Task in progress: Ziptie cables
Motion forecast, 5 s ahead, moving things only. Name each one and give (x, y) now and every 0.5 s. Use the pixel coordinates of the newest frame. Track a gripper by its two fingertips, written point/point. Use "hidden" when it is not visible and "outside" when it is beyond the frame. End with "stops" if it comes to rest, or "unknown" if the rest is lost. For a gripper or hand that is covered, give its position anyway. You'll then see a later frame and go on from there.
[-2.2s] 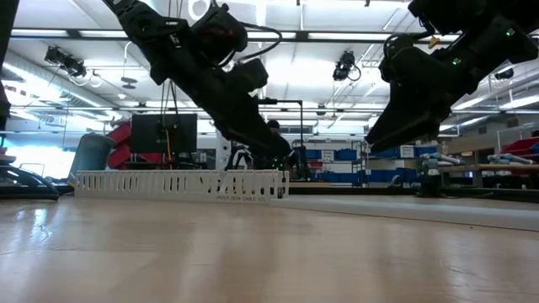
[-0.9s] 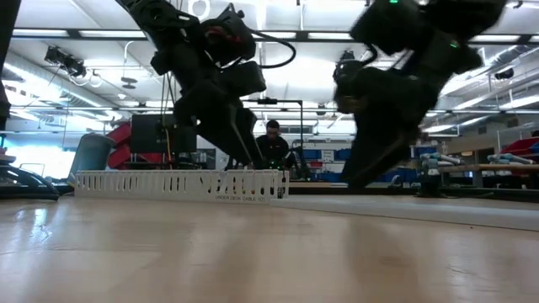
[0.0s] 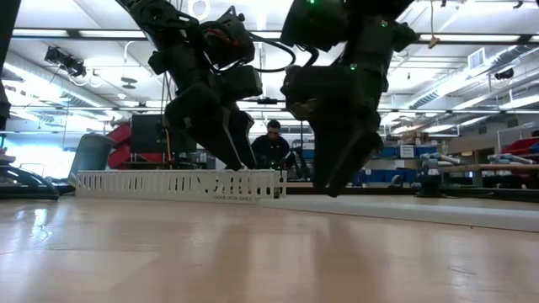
long white tray cover: (403, 210) (403, 210) (403, 210) (408, 212) (408, 212) (408, 212) (422, 210) (436, 209) (441, 208) stops
robot's left gripper: (254, 168)/(239, 168) (256, 167)/(242, 167) (258, 165)/(245, 165) (260, 164)/(242, 166) (264, 173)/(247, 177) (271, 170)/(257, 174) stops
robot's right gripper: (317, 188)/(329, 194) (319, 183)/(341, 199) (325, 183)/(350, 200) (339, 164)/(362, 181) (365, 178)/(387, 187) (364, 185)/(387, 190) (391, 223)/(404, 213) (395, 178)/(411, 169) (398, 204)/(422, 191) (396, 220)/(419, 202) (388, 223)/(413, 206)

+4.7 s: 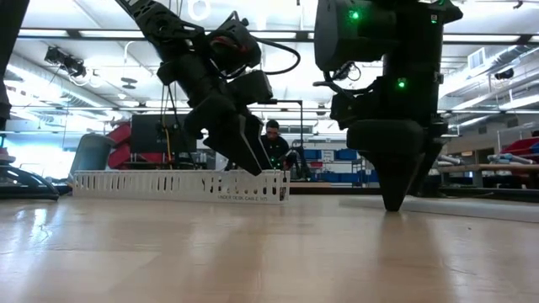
robot's left gripper: (270, 170)/(259, 172) (270, 171)/(259, 172) (270, 171)/(259, 172) (271, 170)/(260, 172) (271, 169)/(261, 171) (271, 169)/(261, 171) (271, 169)/(261, 171) (271, 169)/(261, 171) (272, 168)/(263, 172) (271, 169)/(265, 171) (278, 162)/(277, 162)
robot's right gripper: (395, 220)/(413, 201) (385, 228)/(412, 212) (375, 229)/(405, 216) (373, 230)/(404, 217) (373, 230)/(403, 217) (376, 231)/(402, 220) (379, 230)/(396, 222) (379, 230)/(396, 222) (379, 228)/(394, 220) (369, 205)/(381, 199) (367, 204)/(378, 198)

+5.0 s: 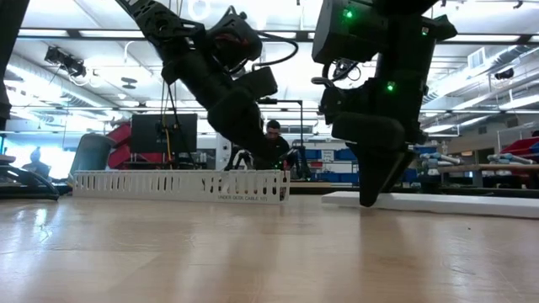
long white tray cover: (433, 204) (432, 204) (424, 185) (417, 170) (413, 171) (412, 178) (411, 181) stops
robot's left gripper: (278, 162)/(277, 162) (269, 158)/(256, 159) (272, 166)/(258, 166) (276, 172)/(263, 172) (275, 175)/(261, 176) (274, 180)/(263, 182) (280, 178)/(269, 179) (281, 176)/(272, 178) stops
robot's right gripper: (367, 204)/(378, 198) (365, 204)/(375, 199) (349, 165)/(355, 166) (329, 157)/(333, 160) (325, 163)/(329, 167) (319, 172)/(324, 173) (317, 172)/(322, 173) (318, 171)/(323, 174) (319, 172)/(324, 175) (320, 183)/(325, 186) (319, 175)/(323, 179)

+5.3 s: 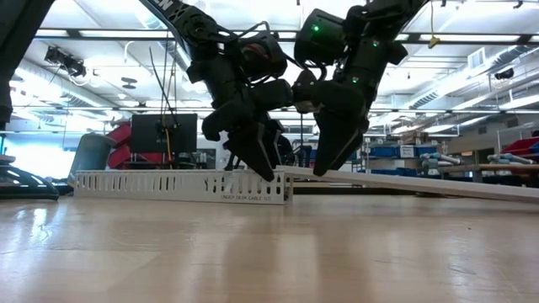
long white tray cover: (411, 183) (410, 183) (409, 182) (410, 175) (411, 170) (410, 155) (412, 176) (413, 183) stops
robot's right gripper: (317, 174)/(322, 179) (315, 171)/(319, 177) (312, 170)/(317, 175) (318, 173)/(320, 171) (317, 169)/(320, 167) (315, 163)/(319, 161) (311, 164)/(317, 165) (309, 163)/(315, 165) (304, 157)/(310, 159) stops

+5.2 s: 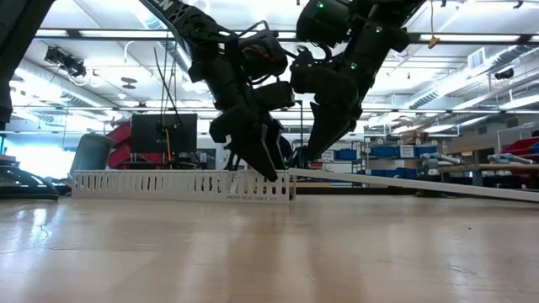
robot's left gripper: (286, 175)/(276, 178) (285, 175)/(277, 177) (278, 183)/(269, 185) (277, 183)/(268, 185) (277, 183)/(269, 185) (276, 183)/(268, 184) (274, 184)/(266, 186) (275, 184)/(264, 187) (274, 185)/(262, 188) (275, 182)/(263, 185) (278, 179)/(266, 182)
robot's right gripper: (306, 158)/(306, 158) (305, 158)/(305, 158) (301, 170)/(301, 170) (298, 170)/(298, 170) (295, 169)/(295, 169) (293, 168)/(293, 168) (293, 168)/(293, 168) (293, 168)/(293, 168) (293, 168)/(293, 168) (293, 165)/(293, 165) (293, 163)/(293, 163)

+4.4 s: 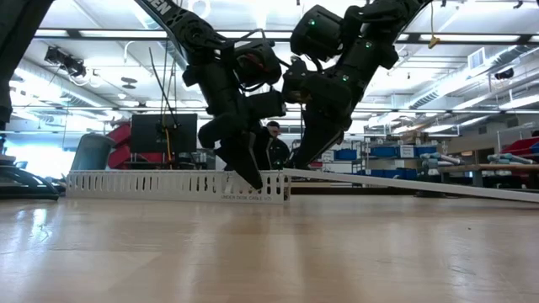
robot's left gripper: (275, 183)/(263, 187) (276, 180)/(265, 183) (279, 178)/(268, 181) (281, 177)/(271, 179) (282, 177)/(271, 178) (282, 177)/(271, 177) (297, 166)/(289, 167) (289, 170)/(281, 172) (285, 173)/(276, 175) (279, 177)/(270, 179) (280, 176)/(271, 178)
robot's right gripper: (294, 165)/(294, 165) (292, 163)/(292, 163) (293, 163)/(293, 163) (294, 164)/(294, 164) (294, 164)/(294, 164) (294, 163)/(294, 163) (298, 142)/(299, 142) (305, 146)/(305, 146) (313, 150)/(313, 150) (319, 151)/(319, 151) (357, 123)/(357, 124)

